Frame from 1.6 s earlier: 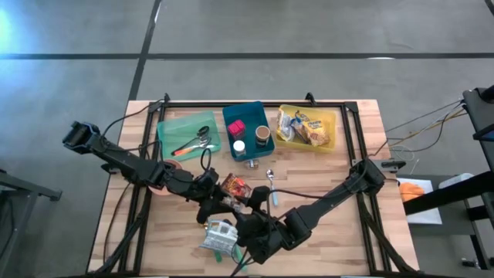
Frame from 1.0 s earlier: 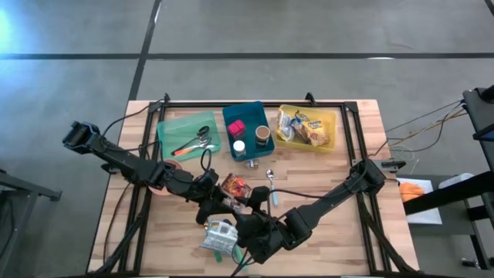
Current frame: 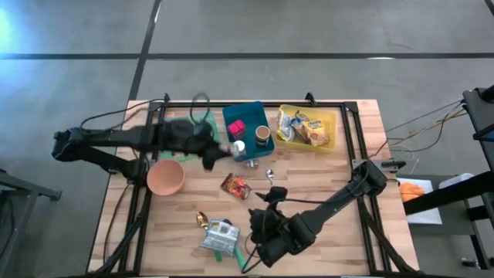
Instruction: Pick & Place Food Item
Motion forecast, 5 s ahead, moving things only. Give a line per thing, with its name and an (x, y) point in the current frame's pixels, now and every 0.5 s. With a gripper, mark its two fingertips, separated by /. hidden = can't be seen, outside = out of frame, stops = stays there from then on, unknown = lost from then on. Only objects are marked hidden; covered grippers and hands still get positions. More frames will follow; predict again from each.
small clear spice jar: (229, 149) (234, 141) (238, 132) (242, 124) (241, 128) (239, 133) hidden hidden hidden hidden hidden
robot's left gripper: (229, 150)/(231, 156) (237, 127)/(241, 134) (241, 124)/(244, 132) (239, 119)/(242, 127) (240, 128)/(243, 135) (232, 132)/(234, 139) (229, 137)/(230, 144) (231, 139)/(232, 146) (232, 140)/(233, 148) (230, 138)/(232, 147) (228, 135)/(231, 148)
robot's right gripper: (250, 209)/(256, 193) (269, 204)/(277, 190) (281, 197)/(290, 184) (282, 192)/(289, 177) stops

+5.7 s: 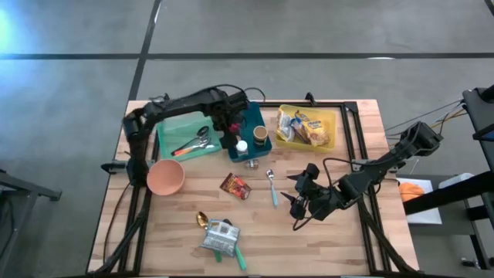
spoon with light blue handle: (272, 187) (272, 187) (272, 187) (272, 187) (272, 187) (272, 187) (272, 187) (270, 188) (267, 190) (263, 186) (255, 180)
robot's left gripper: (222, 128)/(228, 142) (217, 134)/(225, 147) (218, 150)/(224, 161) (219, 157)/(222, 170) (217, 155)/(219, 169) (216, 155)/(219, 169) (216, 156)/(219, 169) (215, 156)/(218, 169) (214, 157)/(217, 170) (221, 155)/(223, 169) (226, 159)/(225, 168)
robot's right gripper: (281, 193)/(287, 178) (278, 187)/(286, 174) (271, 184)/(282, 175) (273, 195)/(286, 187) (274, 195)/(286, 188) (270, 198)/(282, 190) (271, 200)/(282, 193) (274, 197)/(276, 196) (275, 196)/(276, 196) (268, 188)/(269, 187) (253, 185)/(254, 184)

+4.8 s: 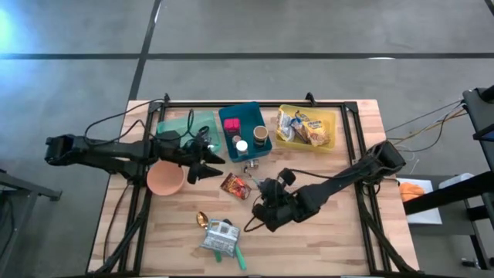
spoon with light blue handle: (257, 182) (252, 177) (239, 168) (234, 165) (230, 166) (227, 164) (217, 157) (203, 142) (196, 131) (194, 133) (193, 143)
robot's left gripper: (225, 163)/(223, 174) (227, 157)/(227, 167) (228, 152)/(227, 166) (233, 157)/(232, 168) (233, 165)/(232, 167) (232, 167)/(232, 167) (227, 158)/(227, 159) (206, 136)/(207, 137) (194, 124)/(195, 125) (194, 125)/(195, 125) (196, 144)/(196, 145)
robot's right gripper: (259, 185)/(260, 184) (247, 173)/(248, 172) (235, 162)/(236, 160) (232, 165)/(232, 163) (231, 167)/(232, 165) (229, 172)/(232, 166) (230, 177)/(237, 165) (241, 183)/(249, 171) (247, 198)/(255, 186) (252, 203)/(259, 191) (252, 205)/(260, 194)

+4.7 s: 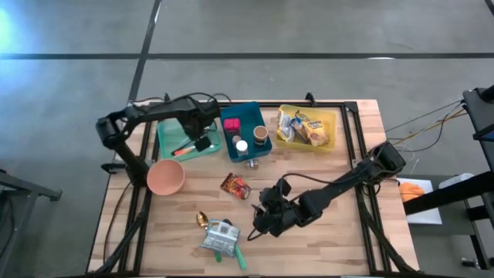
spoon with light blue handle: (194, 138) (193, 146) (192, 148) stops
robot's left gripper: (193, 135)/(193, 136) (196, 145)/(197, 146) (191, 151)/(192, 151) (191, 153)/(192, 153) (190, 154)/(190, 155) (190, 153)/(191, 155) (189, 143)/(191, 147) (184, 139)/(189, 150) (196, 138)/(203, 148) (209, 150)/(213, 162) (206, 149)/(208, 162)
robot's right gripper: (252, 205)/(260, 193) (252, 205)/(260, 194) (252, 206)/(259, 195) (252, 206)/(259, 194) (252, 206)/(258, 194) (252, 206)/(258, 194) (252, 206)/(258, 194) (252, 206)/(259, 194) (252, 206)/(258, 194) (250, 200)/(256, 189) (247, 187)/(252, 175)

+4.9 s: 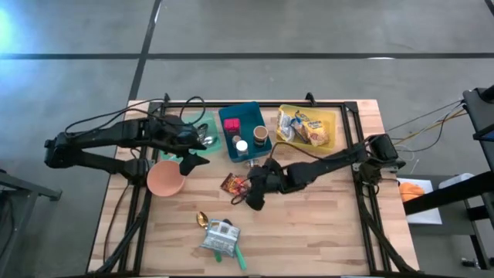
red and brown food packet: (236, 186) (236, 186) (236, 186) (236, 186) (237, 185) (238, 185) (238, 184) (234, 182) (229, 184) (228, 181) (228, 180)
robot's left gripper: (206, 149)/(209, 162) (205, 150)/(207, 163) (201, 149)/(203, 163) (199, 151)/(201, 164) (199, 151)/(201, 164) (199, 151)/(201, 164) (198, 152)/(202, 163) (203, 156)/(208, 165) (216, 163)/(222, 171) (225, 173)/(228, 181) (226, 178)/(226, 178)
robot's right gripper: (247, 189)/(253, 178) (242, 183)/(247, 171) (237, 188)/(241, 177) (240, 192)/(244, 181) (242, 191)/(246, 182) (244, 187)/(244, 186) (243, 188)/(244, 187) (241, 186)/(241, 186) (237, 188)/(237, 187) stops

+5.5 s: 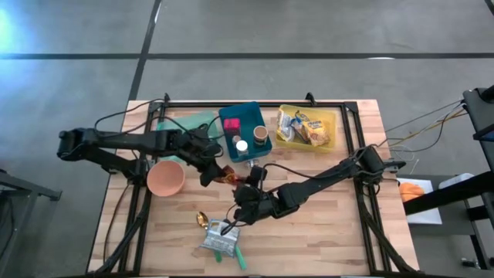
red and brown food packet: (229, 177) (229, 165) (233, 147) (238, 129) (243, 120) (240, 106) (244, 108) (245, 113) (246, 118) (247, 124) (247, 128)
robot's left gripper: (226, 176)/(226, 176) (224, 165)/(224, 165) (225, 135)/(225, 135) (231, 121)/(231, 121) (241, 119)/(241, 119) (239, 108)/(239, 108) (241, 105)/(241, 105) (241, 109)/(241, 109) (243, 121)/(243, 121) (245, 129)/(245, 129) (244, 132)/(244, 132)
robot's right gripper: (233, 190)/(237, 181) (240, 196)/(247, 184) (252, 207)/(260, 195) (254, 211)/(263, 200) (262, 211)/(271, 200) stops

